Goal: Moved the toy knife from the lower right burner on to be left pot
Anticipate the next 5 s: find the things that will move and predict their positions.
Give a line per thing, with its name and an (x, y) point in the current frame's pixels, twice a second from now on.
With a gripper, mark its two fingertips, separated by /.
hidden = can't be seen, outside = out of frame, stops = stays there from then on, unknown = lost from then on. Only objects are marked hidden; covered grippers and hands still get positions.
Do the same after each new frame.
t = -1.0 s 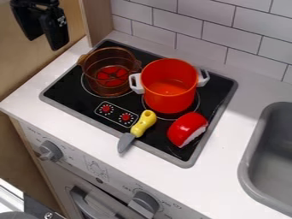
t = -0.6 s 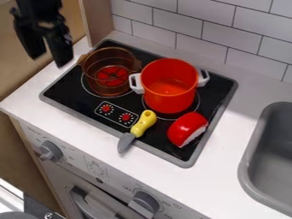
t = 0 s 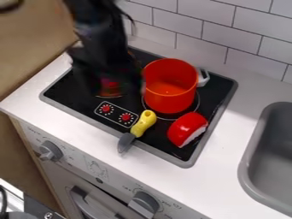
toy knife with yellow handle: (137, 131) (137, 131) (137, 131) (128, 132) (110, 120) (67, 63) (69, 47) (80, 47) (85, 58) (96, 65) (107, 71)
black robot gripper: (93, 95)/(134, 107) (109, 122)/(146, 138) (116, 134)/(149, 149) (113, 134)/(134, 145) (98, 123)/(112, 131) (58, 64)/(72, 72) (59, 48)/(72, 55) (70, 48)/(82, 55) (70, 48)/(87, 58) (65, 50)/(87, 62) (61, 52)/(88, 67)

